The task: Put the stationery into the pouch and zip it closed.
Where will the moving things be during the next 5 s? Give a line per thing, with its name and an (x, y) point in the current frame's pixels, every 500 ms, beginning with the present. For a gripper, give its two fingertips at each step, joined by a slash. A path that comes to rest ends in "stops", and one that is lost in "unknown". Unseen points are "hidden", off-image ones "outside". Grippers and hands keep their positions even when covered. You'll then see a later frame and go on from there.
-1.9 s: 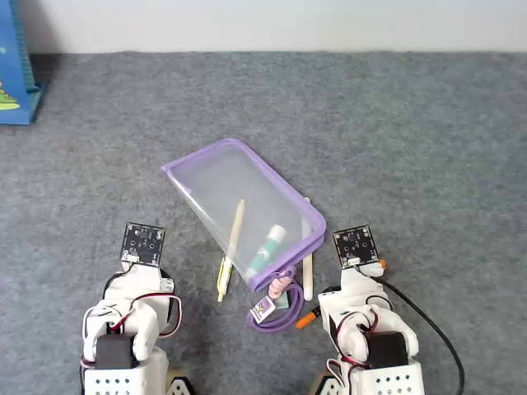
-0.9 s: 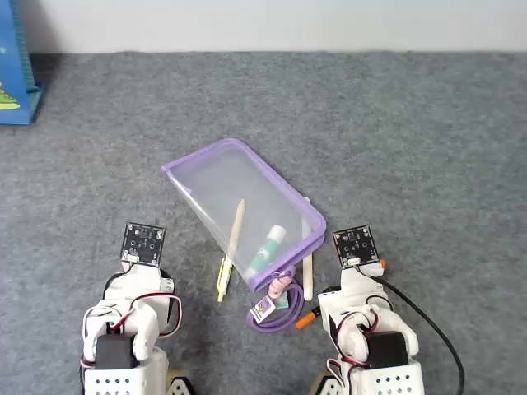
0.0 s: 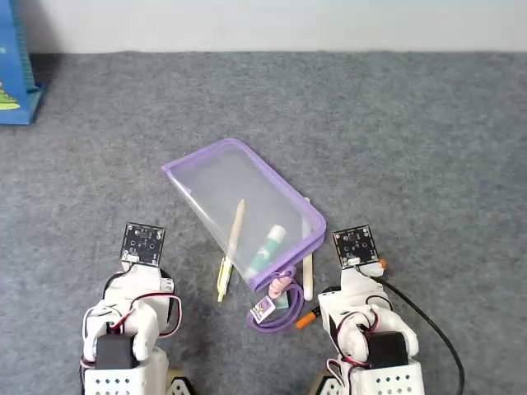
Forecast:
left gripper: (155, 278)/(161, 279) (155, 278)/(161, 279) (155, 278)/(161, 279) (155, 278)/(161, 279) (155, 278)/(161, 279) (155, 278)/(161, 279) (155, 278)/(161, 279) (155, 278)/(161, 279) (155, 278)/(161, 279) (146, 261)/(153, 262) (140, 236)/(173, 242)
right gripper: (333, 290)/(340, 288) (337, 290)/(343, 288) (309, 288)/(328, 277) (290, 288)/(317, 270) (283, 291)/(312, 271) (276, 294)/(306, 272) (277, 289)/(299, 273) (278, 284)/(291, 275) (279, 280)/(287, 274) (274, 274)/(283, 268) (254, 265)/(264, 258)

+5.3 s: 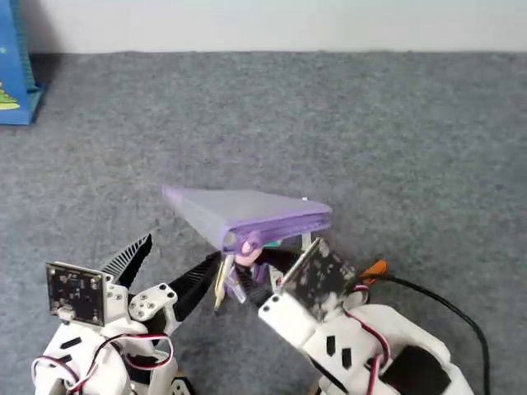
translucent purple zipper pouch: (247, 219) (245, 226) (241, 227) (238, 226) (235, 223) (231, 221) (222, 240) (215, 251) (212, 250) (209, 249) (208, 246)
left gripper: (151, 235)/(221, 253) (146, 237)/(221, 258) (158, 240)/(231, 267) (171, 241)/(229, 267) (175, 242)/(214, 260) (179, 244)/(198, 253) (168, 238)/(179, 242) (146, 235)/(151, 236) (106, 235)/(112, 236) (66, 235)/(73, 235) (58, 235)/(65, 235)
right gripper: (235, 263)/(246, 253) (232, 273)/(244, 260) (235, 275)/(247, 262) (237, 281)/(247, 269) (238, 293)/(245, 282) (239, 304)/(244, 295) (245, 306)/(262, 285) (247, 311)/(273, 281) (242, 319)/(270, 289) (237, 327)/(268, 297) (239, 329)/(267, 303)

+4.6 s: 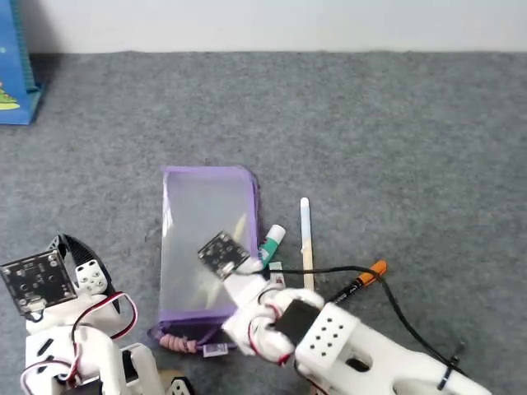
translucent purple zipper pouch: (208, 249) (208, 246) (207, 243) (207, 242) (206, 240) (205, 233) (205, 225) (206, 218) (206, 210) (209, 203) (209, 195)
left gripper: (58, 235)/(65, 235) (58, 235)/(65, 235) (58, 235)/(65, 235) (60, 237)/(67, 236) (98, 242)/(105, 242) (122, 245)/(147, 246) (123, 245)/(176, 248) (132, 247)/(187, 251) (138, 248)/(192, 253) (142, 245)/(195, 251) (153, 237)/(175, 240)
right gripper: (236, 328)/(268, 299) (239, 329)/(267, 304) (242, 330)/(266, 309) (246, 326)/(259, 315) (257, 288)/(264, 283) (253, 245)/(260, 238) (236, 212)/(246, 202) (223, 186)/(233, 173) (214, 165)/(222, 150) (218, 167)/(227, 152) (237, 182)/(245, 168)

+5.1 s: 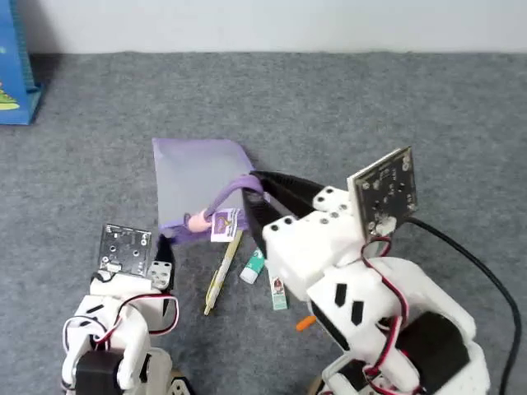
translucent purple zipper pouch: (208, 193) (209, 193) (218, 197) (227, 198) (238, 188) (245, 199) (207, 216) (202, 222) (195, 225) (189, 225) (188, 225)
left gripper: (156, 235)/(163, 235) (150, 232)/(156, 232) (151, 230)/(156, 230) (170, 237)/(177, 237) (203, 246)/(210, 248) (202, 246)/(208, 248) (142, 228)/(149, 230) (137, 230)/(144, 232) (130, 230)/(136, 231) (126, 228)/(133, 230) (126, 228)/(133, 230)
right gripper: (243, 185)/(251, 172) (337, 168)/(348, 160) (409, 162)/(424, 157) (336, 180)/(347, 169) (330, 195)/(341, 178) (324, 202)/(335, 185) (320, 232)/(375, 207) (309, 237)/(359, 215) (303, 239)/(347, 223) (300, 220)/(332, 211) (294, 220)/(315, 213)

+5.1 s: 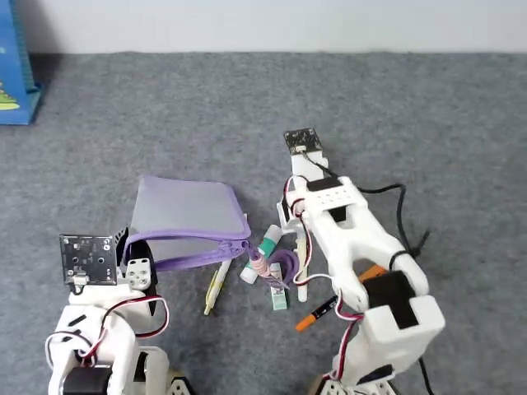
translucent purple zipper pouch: (188, 225) (196, 226) (196, 223) (194, 218) (192, 213) (192, 212) (192, 212) (185, 209) (167, 206) (156, 205) (156, 205)
pastel blue and cream pen: (302, 250) (310, 260) (305, 245) (297, 223) (289, 202) (252, 185) (207, 169) (201, 170) hidden hidden hidden
left gripper: (126, 228)/(133, 230) (134, 228)/(141, 230) (137, 222)/(144, 224) (138, 216)/(145, 217) (139, 209)/(146, 210) (139, 207)/(147, 209) (139, 207)/(147, 208) (132, 206)/(139, 207) (113, 204)/(121, 205) (103, 204)/(110, 205) (103, 204)/(110, 205)
right gripper: (292, 221)/(311, 214) (298, 225)/(311, 221) (295, 210)/(311, 206) (290, 190)/(310, 185) (284, 170)/(309, 164) (245, 156)/(270, 148) (198, 143)/(222, 134) (220, 148)/(254, 136) (271, 171)/(321, 158) (278, 206)/(321, 202) (266, 228)/(297, 230)

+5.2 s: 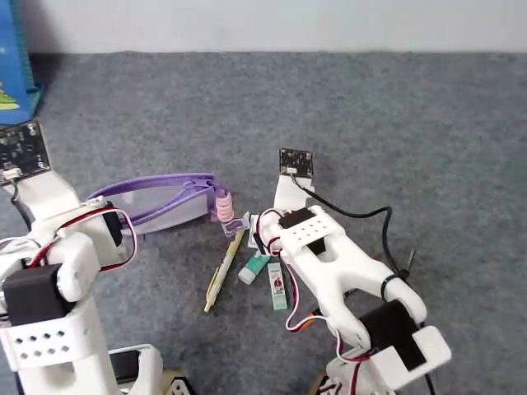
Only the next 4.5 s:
green and white glue stick: (263, 256) (265, 258) (280, 245) (266, 213) (202, 196) (152, 191) (146, 185) (148, 178) (155, 188) (160, 195)
right gripper: (262, 237)/(287, 241) (268, 233)/(284, 237) (278, 213)/(296, 211) (262, 179)/(286, 167) (193, 165)/(217, 144) (136, 166)/(158, 144) (129, 166)/(149, 143) (138, 158)/(161, 135) (159, 161)/(188, 138) (175, 164)/(210, 140)

